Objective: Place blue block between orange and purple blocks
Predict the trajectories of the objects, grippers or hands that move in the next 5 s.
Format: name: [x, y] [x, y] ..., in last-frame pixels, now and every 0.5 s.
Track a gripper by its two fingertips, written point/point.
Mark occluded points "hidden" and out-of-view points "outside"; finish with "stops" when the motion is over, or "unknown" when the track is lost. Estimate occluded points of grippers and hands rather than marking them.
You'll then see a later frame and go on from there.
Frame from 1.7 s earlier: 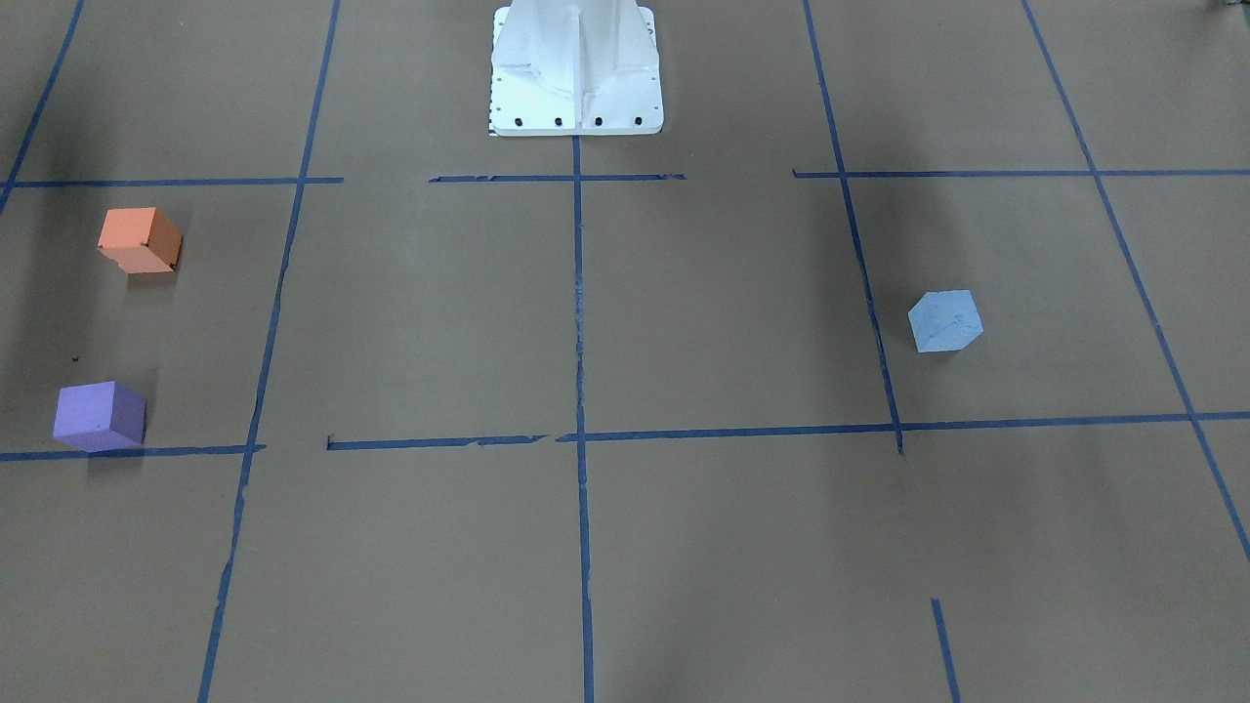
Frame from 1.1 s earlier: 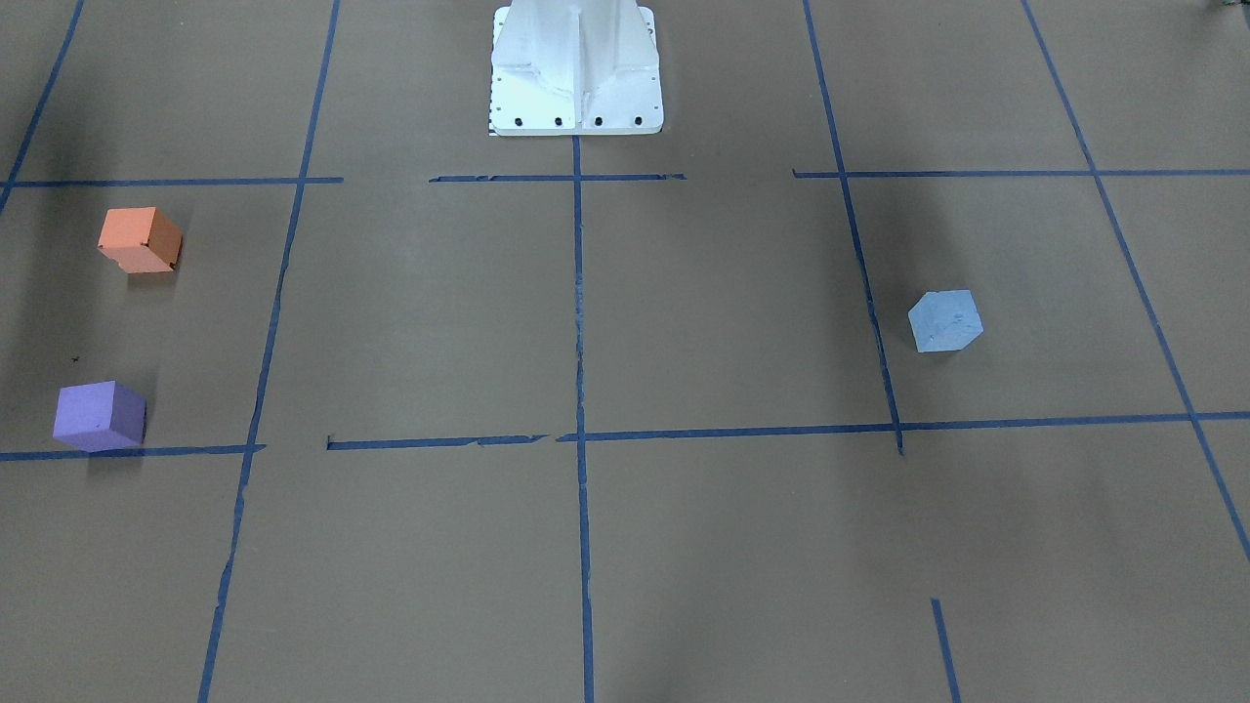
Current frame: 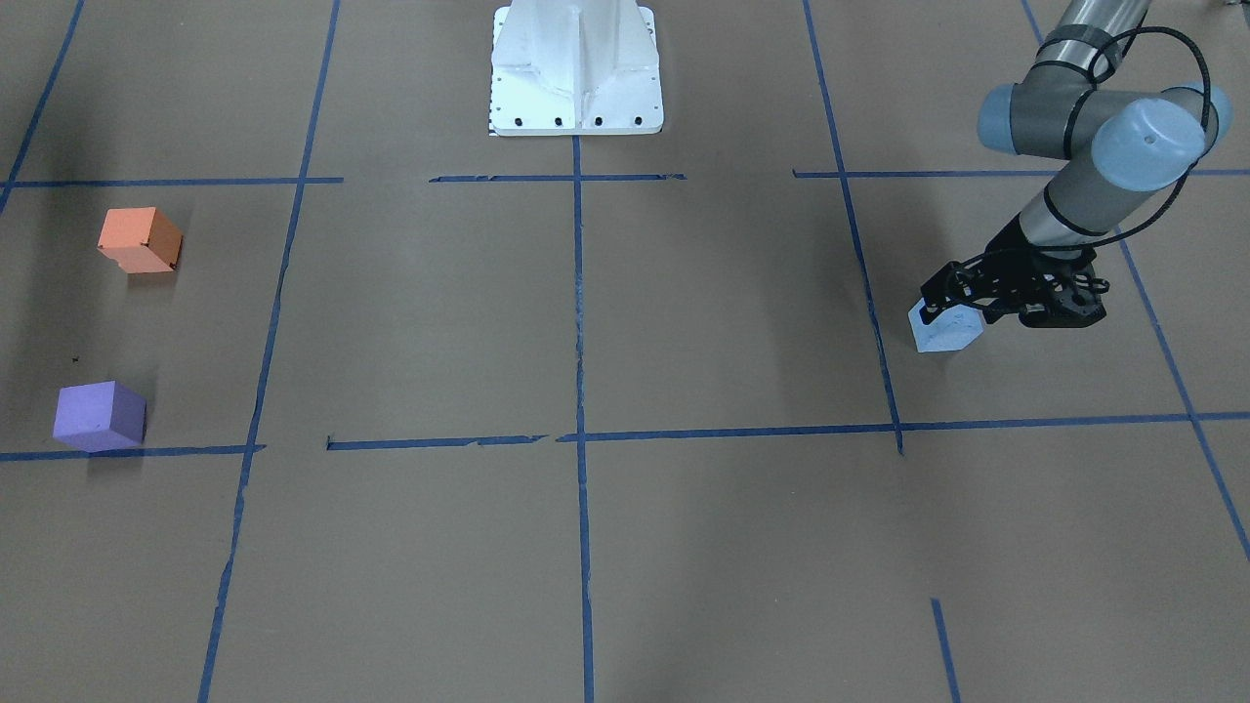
light blue block: [945, 320] [941, 319] [891, 317] [738, 313] [679, 313] [632, 314] [588, 314] stops
robot's left gripper: [989, 332]/[930, 330] [965, 333]/[907, 332] [936, 327]/[897, 328] [758, 317]/[715, 315] [619, 316]/[577, 317] [611, 313]/[563, 315] [669, 311]/[597, 312] [930, 334]/[847, 322] outside/[1184, 293] outside outside
robot's right gripper: outside outside outside outside outside outside outside outside [62, 236]/outside [249, 238]/[168, 253] [439, 230]/[364, 241]

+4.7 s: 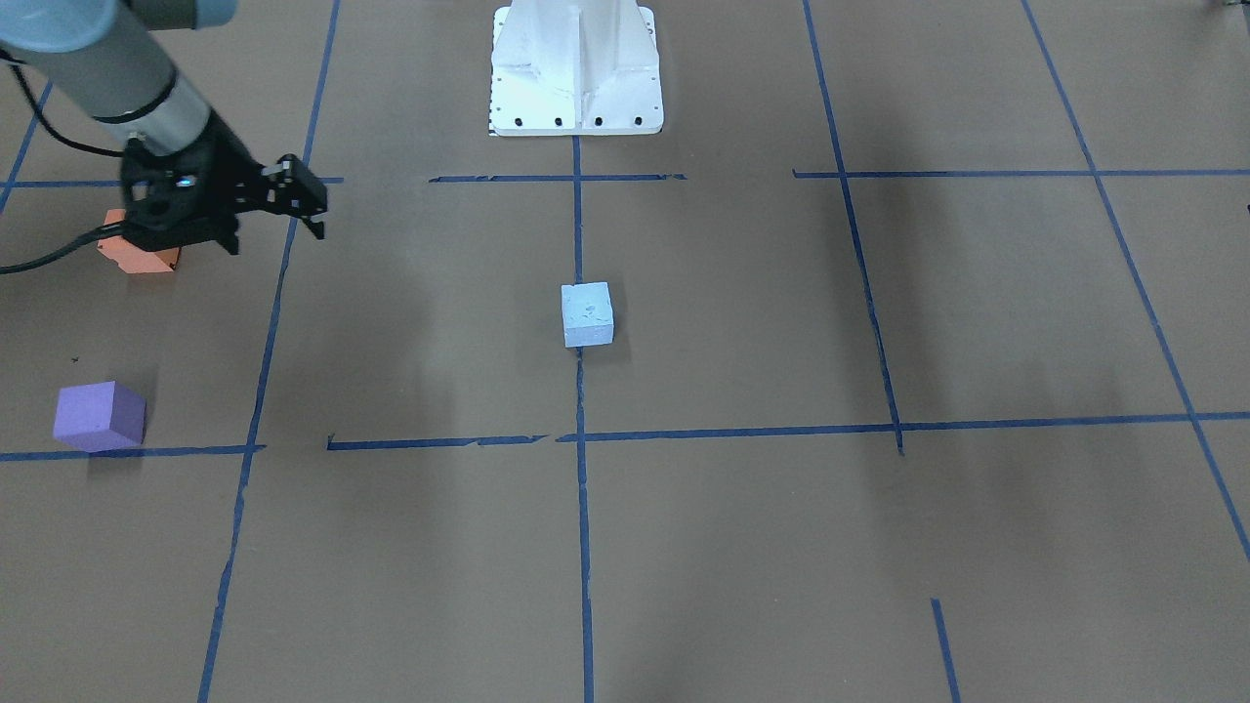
light blue block: [588, 314] [588, 314] [588, 314] [588, 314] [588, 315] [588, 319] [588, 323] [481, 317] [343, 309] [206, 300] [141, 298]
robot's right gripper: [321, 235]/[243, 249] [492, 236]/[418, 245] [623, 277]/[551, 279] [623, 300]/[554, 303] [619, 306]/[552, 309] [616, 313]/[557, 315] [617, 320]/[575, 322] [509, 319]/[463, 320] [297, 281]/[249, 286] [201, 288]/[156, 294] [173, 292]/[129, 296]

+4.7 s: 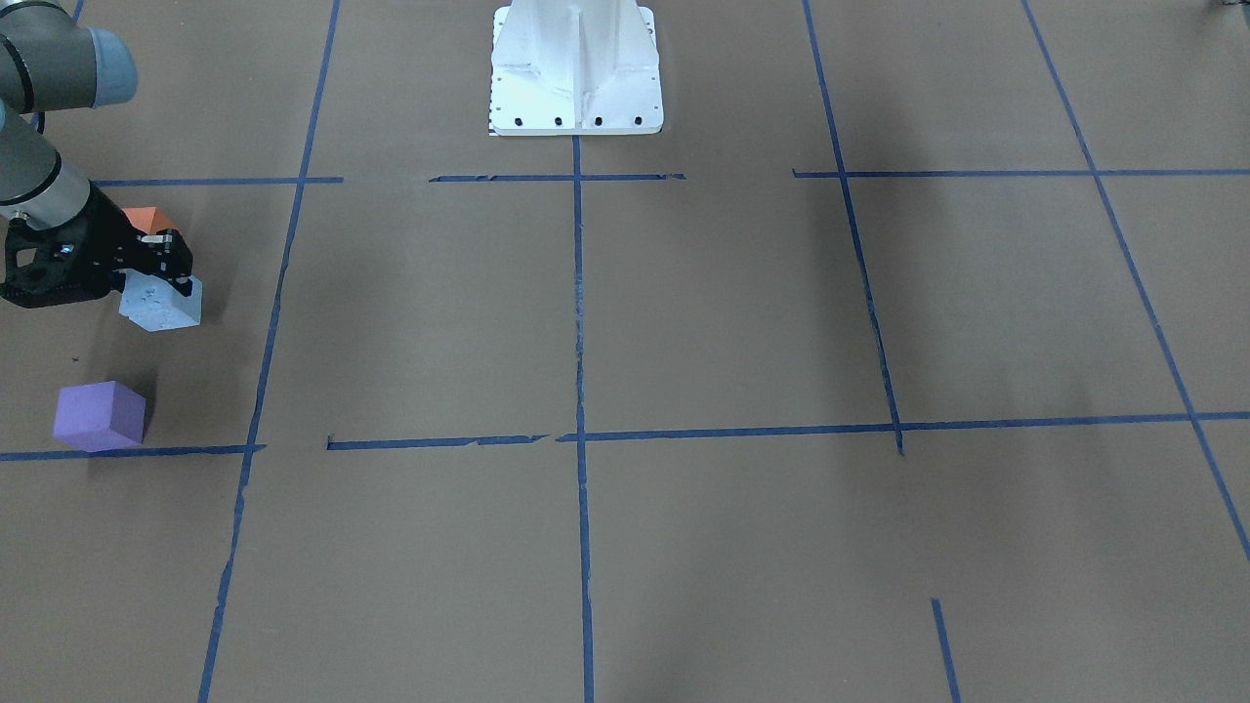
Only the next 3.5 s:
light blue block: [160, 297] [131, 299] [111, 301] stops
robot's right gripper: [192, 293]/[148, 298] [158, 293]/[114, 297] [120, 296]/[46, 303] outside outside outside stops

